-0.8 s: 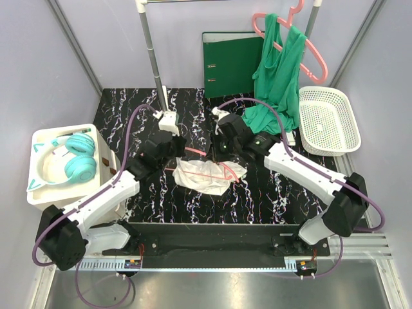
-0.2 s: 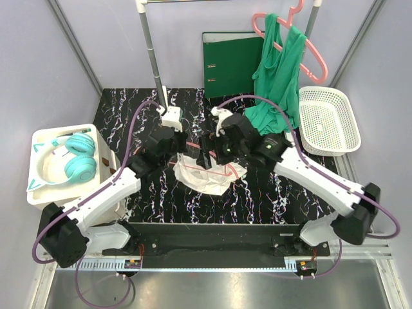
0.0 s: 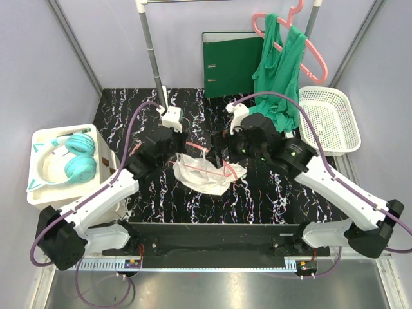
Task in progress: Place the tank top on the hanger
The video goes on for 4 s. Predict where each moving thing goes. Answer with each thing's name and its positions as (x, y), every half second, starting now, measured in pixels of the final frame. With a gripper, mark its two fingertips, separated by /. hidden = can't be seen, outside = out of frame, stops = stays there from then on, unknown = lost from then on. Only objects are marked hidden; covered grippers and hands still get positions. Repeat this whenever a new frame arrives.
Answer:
white tank top: (207, 175) (203, 174) (203, 173) (211, 161) (213, 129) (202, 93) (198, 85) (201, 87) (205, 87)
pink hanger with metal hook: (185, 156) (191, 156) (202, 152) (210, 130) (205, 86) (199, 46) (196, 38) (199, 41) (202, 42)
robot's left gripper: (187, 133)/(187, 133) (189, 132)/(189, 132) (189, 130)/(197, 134) (176, 126)/(198, 132) (156, 138)/(179, 142) (151, 143)/(174, 146) (150, 143)/(174, 146) (150, 144)/(173, 146) (145, 143)/(169, 145)
robot's right gripper: (207, 157)/(227, 147) (215, 180)/(231, 167) (223, 177)/(224, 176) (235, 159)/(236, 159) (225, 113)/(226, 113) (215, 68)/(216, 68) (215, 67)/(216, 67) (204, 76)/(225, 67) (228, 92)/(253, 81)

